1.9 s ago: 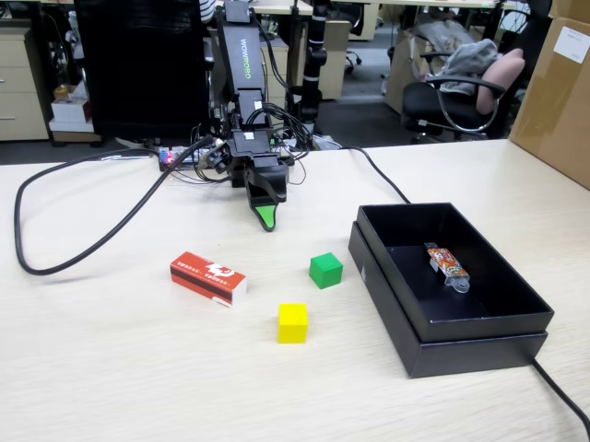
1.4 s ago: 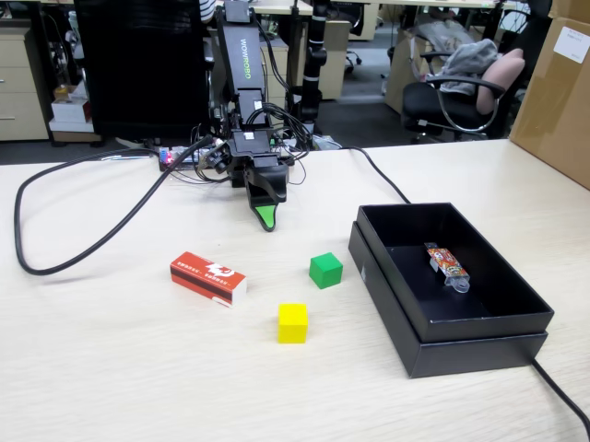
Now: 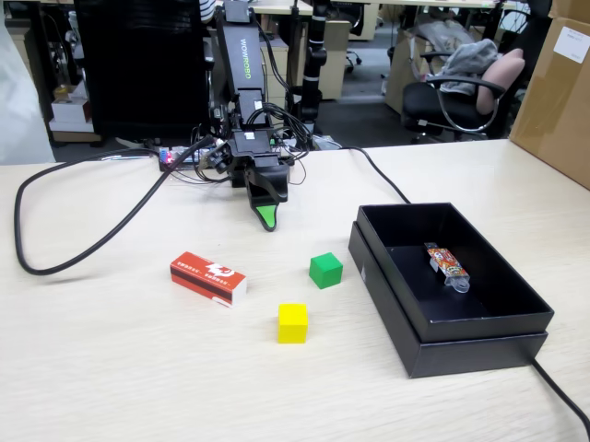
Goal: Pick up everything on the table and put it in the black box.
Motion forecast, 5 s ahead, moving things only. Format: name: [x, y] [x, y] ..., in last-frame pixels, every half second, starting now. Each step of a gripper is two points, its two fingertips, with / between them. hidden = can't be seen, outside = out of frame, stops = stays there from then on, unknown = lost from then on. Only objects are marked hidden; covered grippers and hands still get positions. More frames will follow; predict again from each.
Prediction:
green cube: [325, 271] [325, 271] [325, 271] [325, 271] [325, 271] [325, 271] [320, 268] [348, 226] [388, 189] [399, 202] [392, 241]
black robot gripper: [271, 230]/[278, 203] [283, 222]/[298, 209] [295, 214]/[318, 215] [306, 224]/[333, 239] [313, 257]/[345, 285] [317, 263]/[343, 290] [313, 265]/[328, 286] [338, 227]/[360, 239] [376, 194]/[404, 199] [387, 203]/[416, 211] [381, 233]/[411, 249]

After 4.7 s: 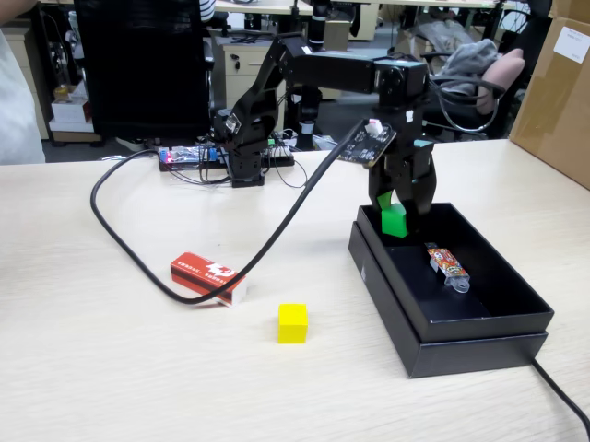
green cube: [396, 220] [394, 249] [395, 258] stops
small red and white carton: [208, 279] [208, 279] [208, 279] [208, 279] [208, 279] [208, 279] [208, 279] [208, 274] [225, 263] [322, 230] [405, 215]
black robot gripper: [384, 218]/[412, 230] [383, 237]/[421, 249] [367, 211]/[411, 206] [291, 207]/[316, 208] [218, 238]/[210, 255] [209, 253]/[186, 275] [218, 267]/[189, 292] [217, 267]/[198, 290] [229, 259]/[226, 278] [318, 231]/[333, 239] [396, 213]/[423, 220]

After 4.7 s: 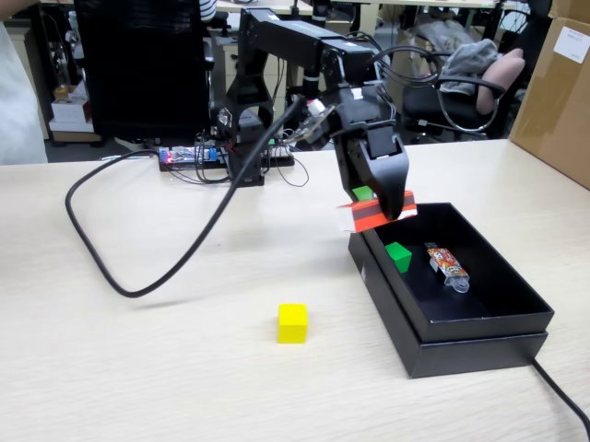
small red and white carton: [378, 212] [423, 216] [432, 263] stops
yellow cube: [292, 323] [292, 323] [292, 323] [292, 323] [292, 323] [292, 323] [292, 323] [297, 316] [305, 305] [331, 275] [433, 173]
black robot gripper: [372, 213]/[393, 219] [413, 214]/[442, 221] [405, 227]/[436, 232] [365, 233]/[391, 234] [325, 248]/[345, 248] [288, 298]/[294, 311] [289, 307]/[299, 330] [294, 305]/[306, 328] [302, 296]/[314, 312] [327, 268]/[341, 277] [424, 169]/[449, 168]

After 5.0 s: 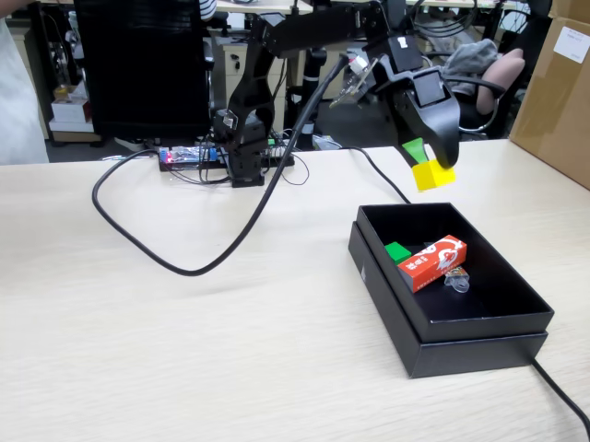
yellow cube: [433, 173] [417, 205] [403, 231] [397, 241] stops
black robot gripper: [424, 169]/[449, 168] [410, 198]/[432, 203] [403, 215]/[427, 222] [413, 194]/[441, 190] [339, 228]/[365, 223] [289, 241]/[314, 232] [275, 234]/[297, 224] [265, 230]/[283, 212] [265, 232]/[280, 205] [265, 232]/[278, 203] [266, 233]/[275, 200]

